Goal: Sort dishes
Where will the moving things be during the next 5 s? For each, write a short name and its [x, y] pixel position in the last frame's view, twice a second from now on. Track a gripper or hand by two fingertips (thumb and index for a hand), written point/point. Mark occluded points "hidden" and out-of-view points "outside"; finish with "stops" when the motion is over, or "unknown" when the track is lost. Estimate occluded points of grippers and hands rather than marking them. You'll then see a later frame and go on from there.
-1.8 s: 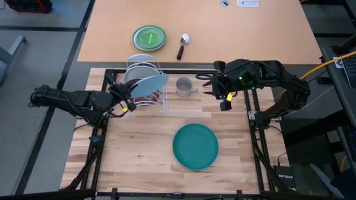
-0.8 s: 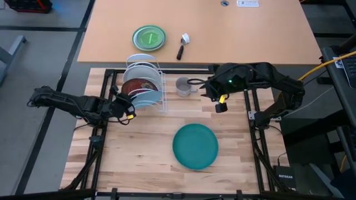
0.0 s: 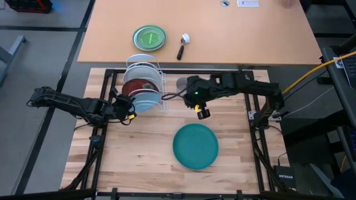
large teal plate: [195, 146] [195, 146] [195, 146] [195, 146] [195, 146] [195, 146] [195, 146] [195, 144] [196, 142] [196, 143] [192, 138]
human hand: [283, 4]/[288, 8] [203, 20]/[208, 24] [124, 35]/[128, 40] [44, 51]/[49, 57] [65, 7]/[68, 10] outside outside outside outside outside outside
robot's left gripper: [134, 97]/[135, 98] [133, 96]/[136, 100] [134, 95]/[137, 99] [134, 95]/[137, 98] [131, 92]/[134, 96] [129, 91]/[132, 94] [133, 99]/[135, 103] stops
robot's right gripper: [189, 103]/[188, 98] [185, 107]/[183, 103] [183, 108]/[181, 103] [181, 108]/[179, 103] [181, 108]/[180, 103] [199, 111]/[197, 107] [195, 125]/[192, 121] [195, 122]/[193, 119] [195, 127]/[194, 124] [193, 127]/[193, 126] [188, 119]/[188, 119]

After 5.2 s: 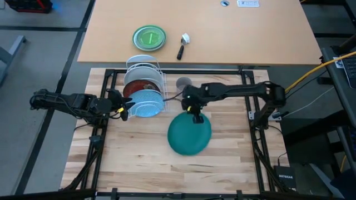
large teal plate: [190, 133] [173, 98] [163, 73] [153, 47] [145, 47] [145, 58] [146, 64] [144, 68] stops
robot's left gripper: [132, 99]/[135, 103] [132, 99]/[135, 103] [134, 101]/[137, 104] [136, 102]/[139, 106] [136, 102]/[138, 106] [136, 102]/[138, 106] [137, 102]/[140, 105] [139, 101]/[142, 105] [131, 95]/[133, 98] [126, 99]/[127, 103] [132, 108]/[131, 113]
robot's right gripper: [188, 113]/[188, 113] [183, 80]/[183, 80] [185, 34]/[185, 34] [175, 26]/[175, 26] [162, 34]/[162, 34] [161, 43]/[161, 43] [157, 56]/[158, 54] [154, 59]/[155, 57] [159, 50]/[160, 47] [184, 62]/[184, 58] [193, 90]/[193, 86]

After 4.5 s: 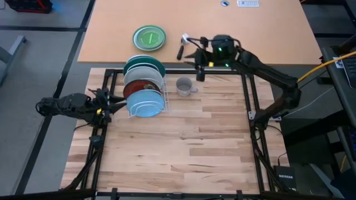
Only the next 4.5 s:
robot's left gripper: [126, 99]/[127, 103] [132, 108]/[131, 113] [134, 109]/[133, 114] [134, 109]/[133, 114] [134, 109]/[134, 114] [134, 112]/[134, 117] stops
robot's right gripper: [184, 62]/[184, 58] [193, 90]/[193, 86] [201, 98]/[202, 95] [216, 98]/[217, 96] [215, 105]/[216, 102] [214, 109]/[215, 106] [215, 112]/[216, 109] stops

